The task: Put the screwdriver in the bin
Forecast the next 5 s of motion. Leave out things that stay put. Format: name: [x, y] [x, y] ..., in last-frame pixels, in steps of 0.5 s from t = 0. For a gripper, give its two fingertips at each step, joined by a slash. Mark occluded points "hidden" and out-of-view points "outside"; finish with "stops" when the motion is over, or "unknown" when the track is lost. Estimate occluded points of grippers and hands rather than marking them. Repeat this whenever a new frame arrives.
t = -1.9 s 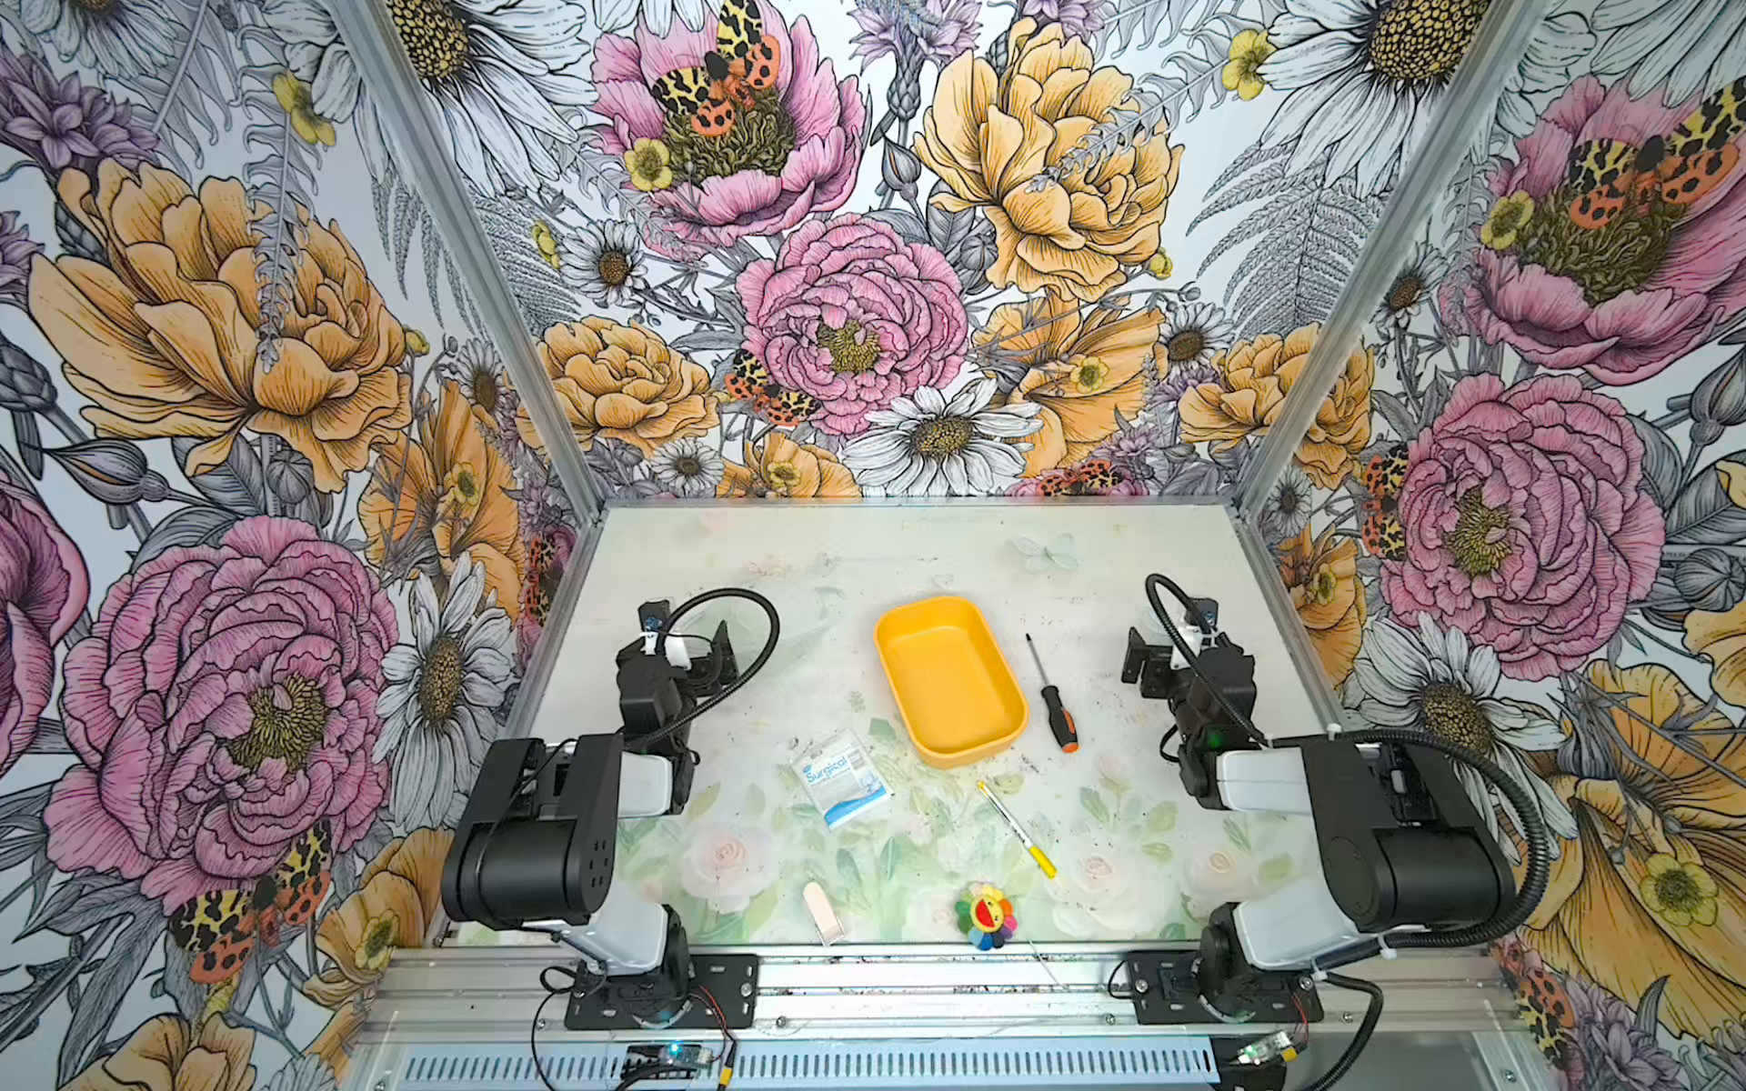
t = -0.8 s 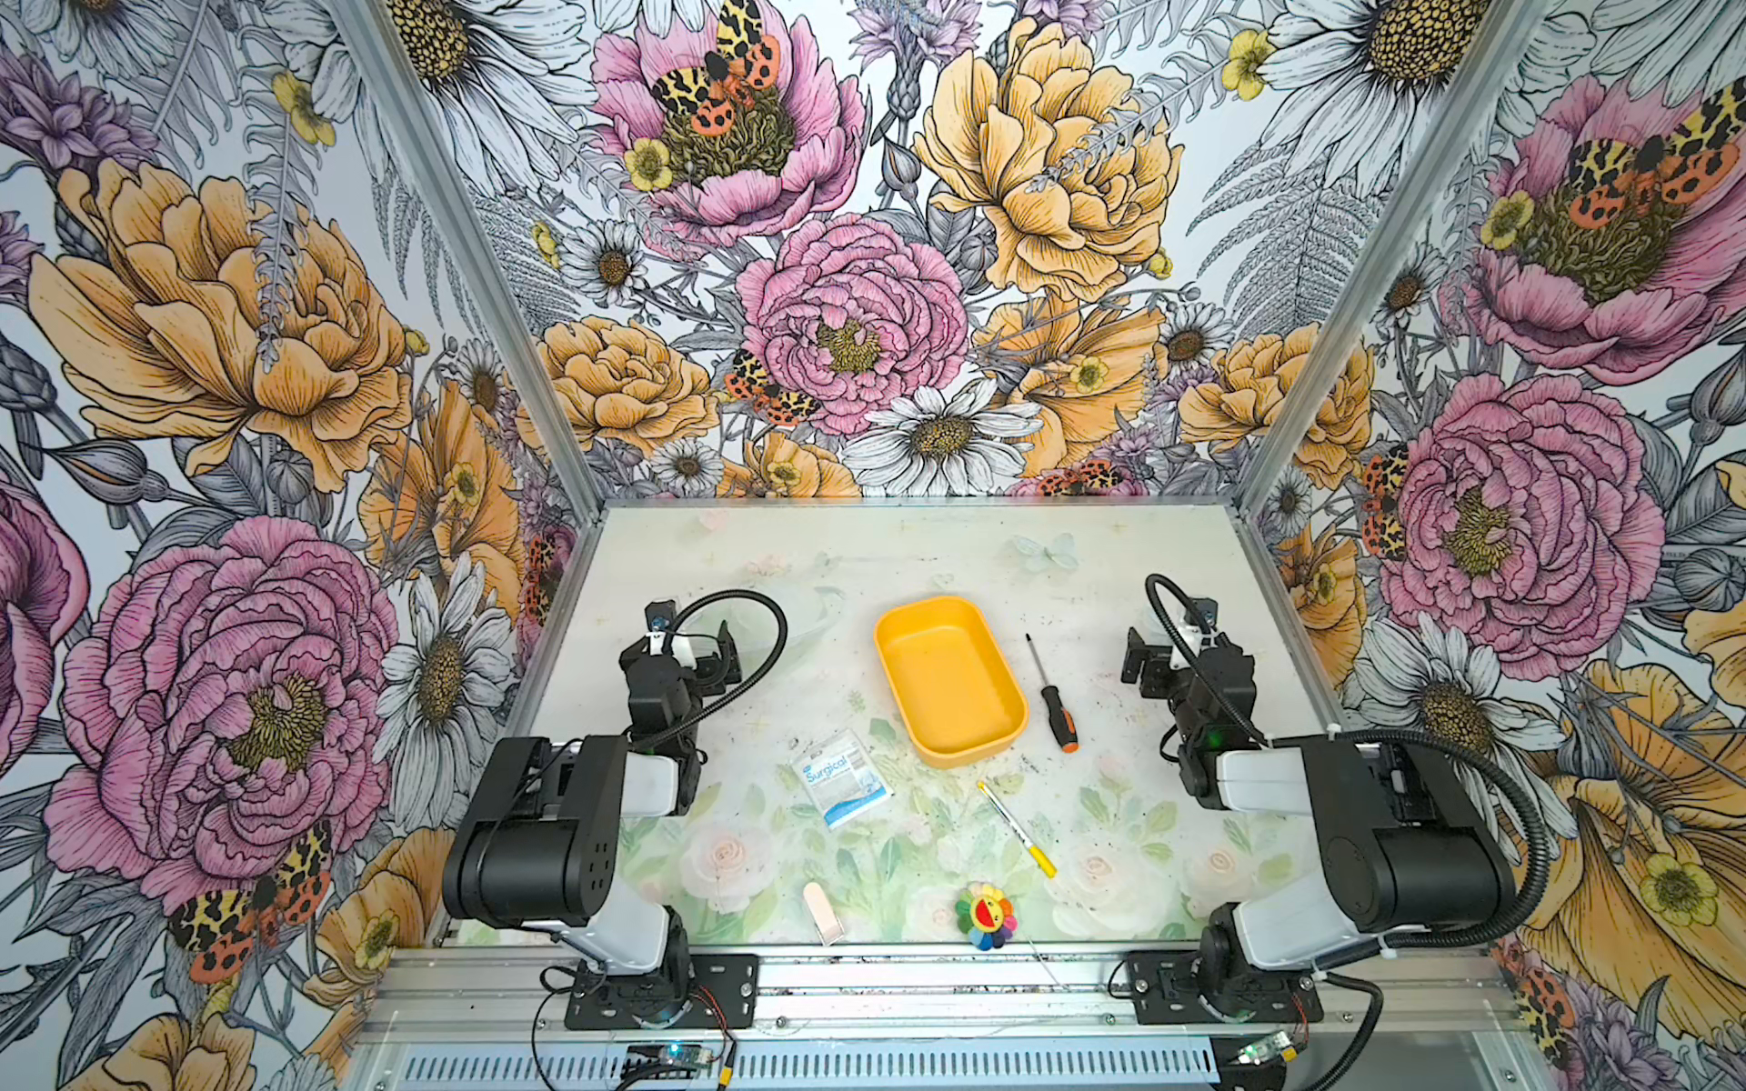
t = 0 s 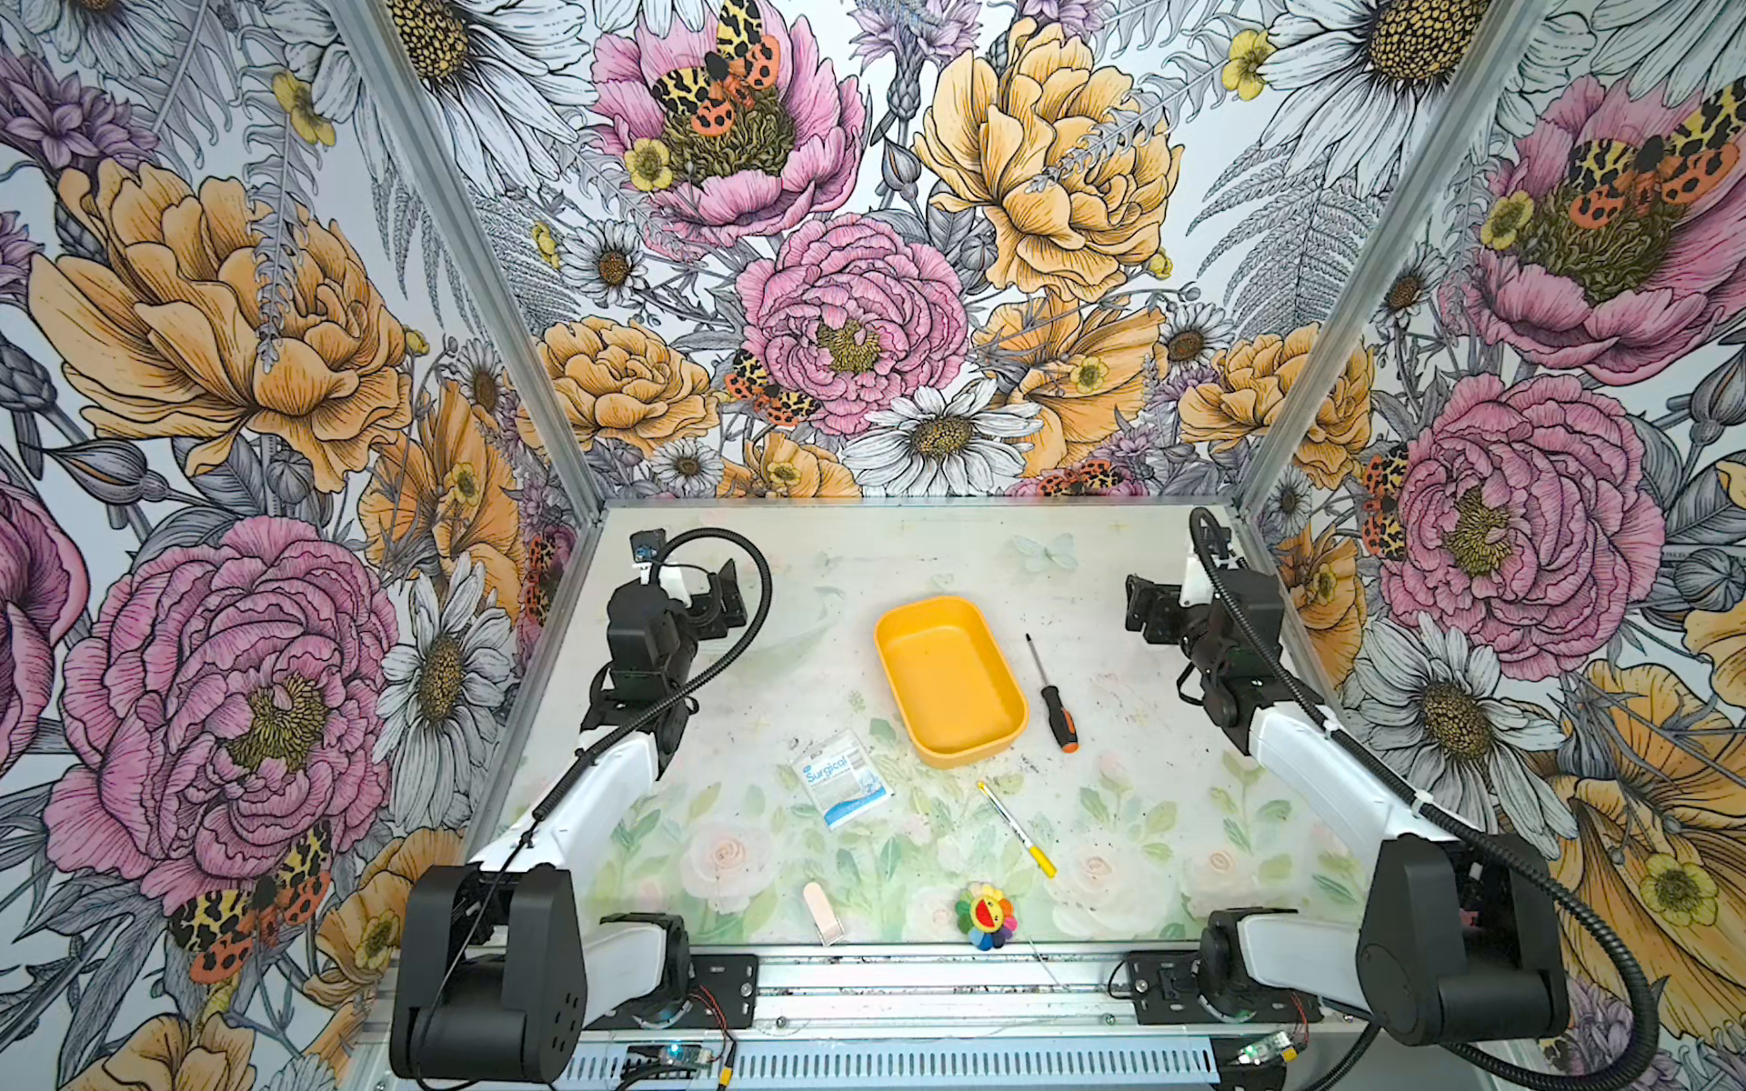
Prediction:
black and orange screwdriver: [1053, 701] [1053, 701] [1053, 701] [1053, 701] [1053, 701] [1053, 697] [1053, 685] [1051, 622] [995, 646] [963, 671] [959, 681]
left gripper: [663, 565]/[731, 562] [753, 606]/[797, 622] [783, 603]/[824, 622] stops
right gripper: [1129, 576]/[1190, 578] [1048, 687]/[1067, 655] [1045, 707]/[1064, 675] [1043, 720]/[1058, 688] [1048, 720]/[1059, 693] [1048, 716]/[1061, 697] [1048, 702]/[1061, 683] [1043, 643]/[1059, 622] [989, 667]/[1003, 646] [956, 693]/[971, 671] [952, 701]/[967, 680]

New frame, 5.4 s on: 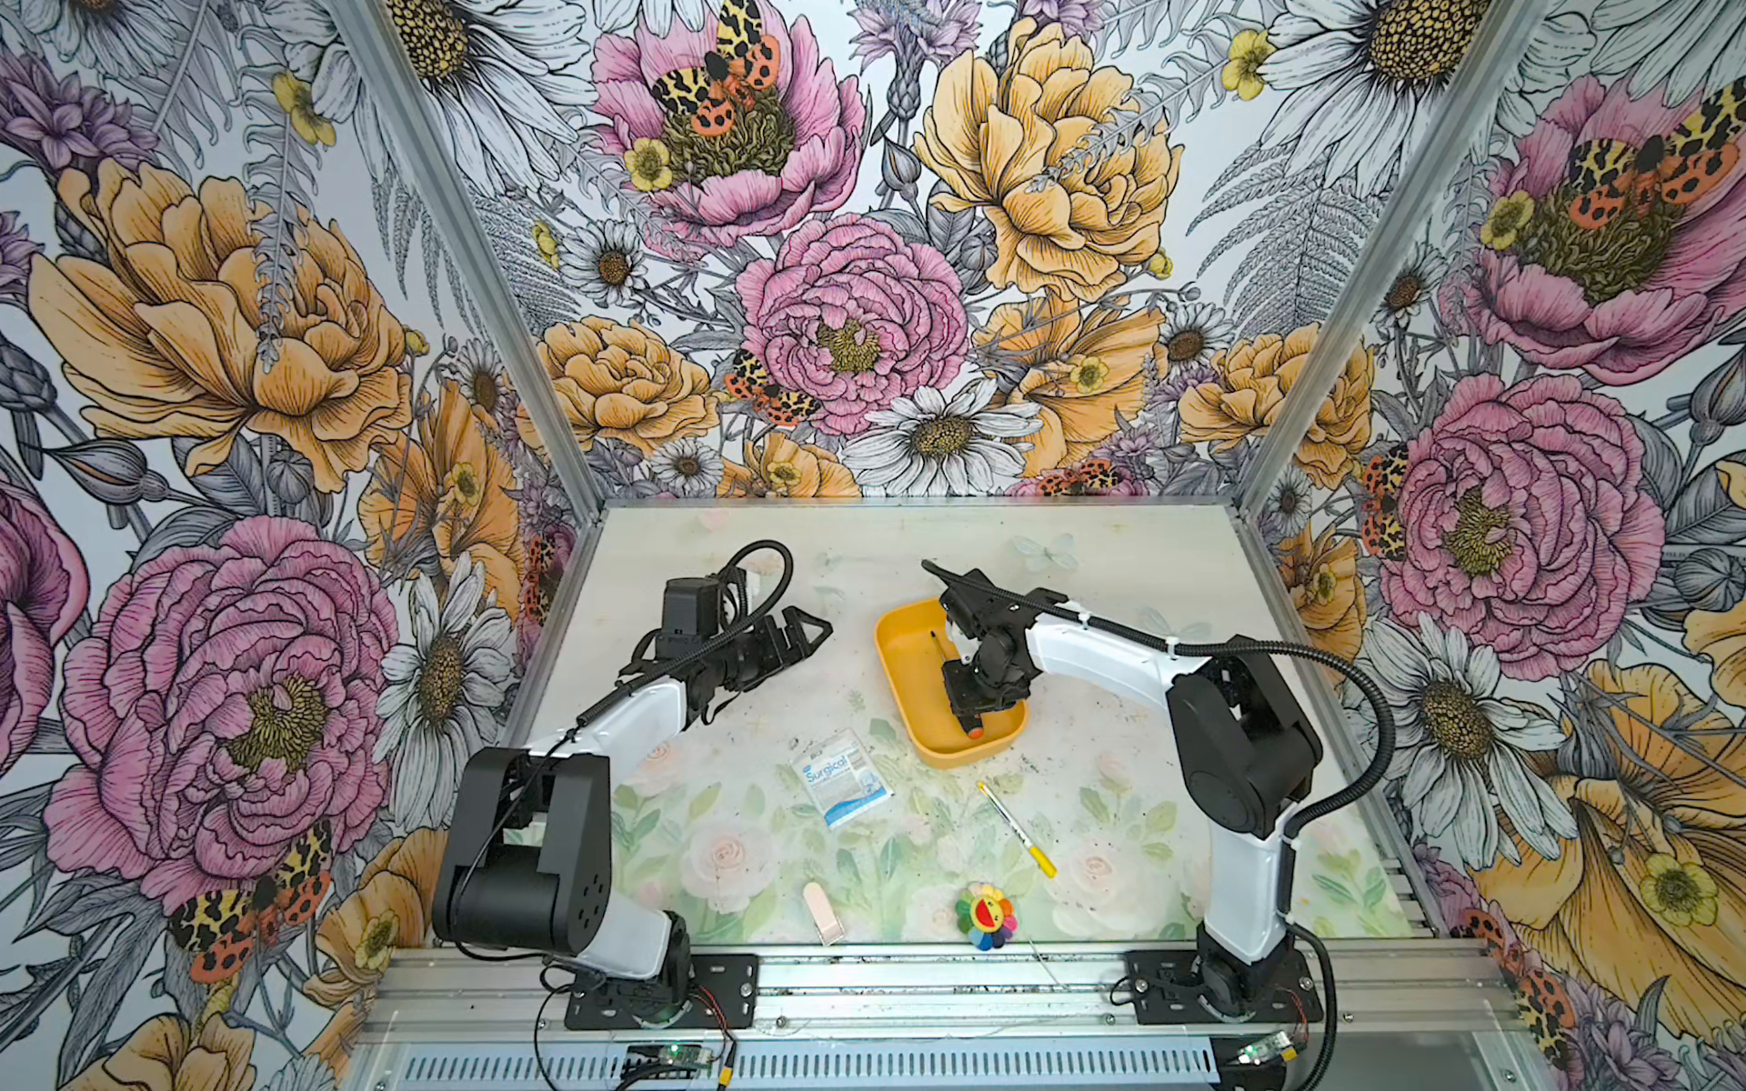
left gripper: [788, 608]/[832, 630] [788, 608]/[832, 630] [788, 608]/[832, 630] [782, 603]/[827, 624] [735, 600]/[786, 608] [664, 610]/[723, 610] [633, 619]/[697, 619] [635, 624]/[700, 624] [646, 631]/[710, 631] [655, 625]/[722, 623] [659, 622]/[726, 621]
right gripper: [952, 706]/[966, 685] [952, 706]/[966, 685] [948, 706]/[960, 674] [948, 687]/[959, 647] [1028, 643]/[1050, 613] [1121, 638]/[1163, 628] [1166, 649]/[1221, 648] [1177, 648]/[1239, 648] [1166, 643]/[1227, 643] [1155, 631]/[1217, 633] [1143, 627]/[1206, 630]

